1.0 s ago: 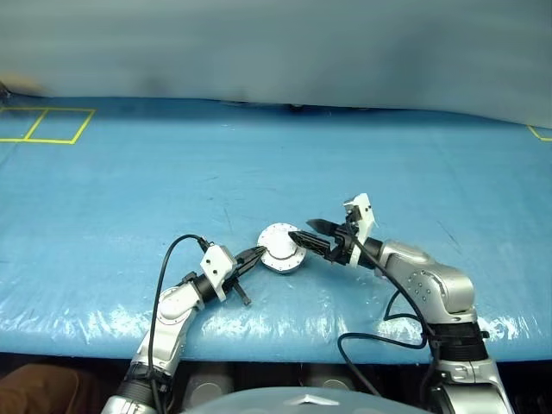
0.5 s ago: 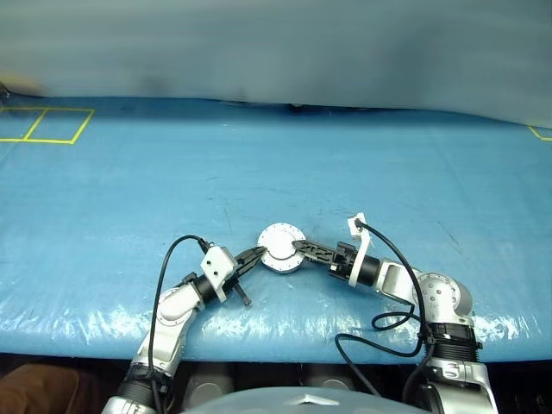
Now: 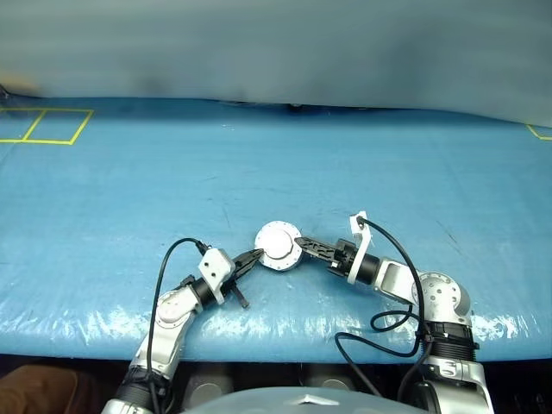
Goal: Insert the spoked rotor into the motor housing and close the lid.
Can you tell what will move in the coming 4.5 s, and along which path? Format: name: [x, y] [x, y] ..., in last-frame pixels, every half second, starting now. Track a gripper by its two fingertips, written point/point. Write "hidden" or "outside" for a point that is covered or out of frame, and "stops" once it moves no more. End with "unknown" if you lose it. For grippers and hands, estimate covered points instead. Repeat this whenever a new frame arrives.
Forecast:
round silver motor housing: [279, 246] [308, 203] [295, 183] [274, 203] [255, 225] [251, 224] [226, 204] [191, 199] stops
left gripper: [262, 249]/[264, 252] [229, 216]/[235, 216] [252, 217]/[254, 226] [260, 217]/[260, 227] [264, 217]/[261, 228] [260, 218]/[259, 229] [234, 197]/[233, 208] [195, 186]/[195, 198] [154, 186]/[159, 198] [193, 178]/[220, 188]
right gripper: [294, 239]/[298, 246] [326, 200]/[325, 211] [317, 181]/[314, 195] [296, 199]/[298, 211] [278, 220]/[283, 229] [273, 216]/[279, 227] [307, 192]/[311, 204] [303, 196]/[307, 208] [304, 198]/[309, 210] [325, 185]/[345, 184]

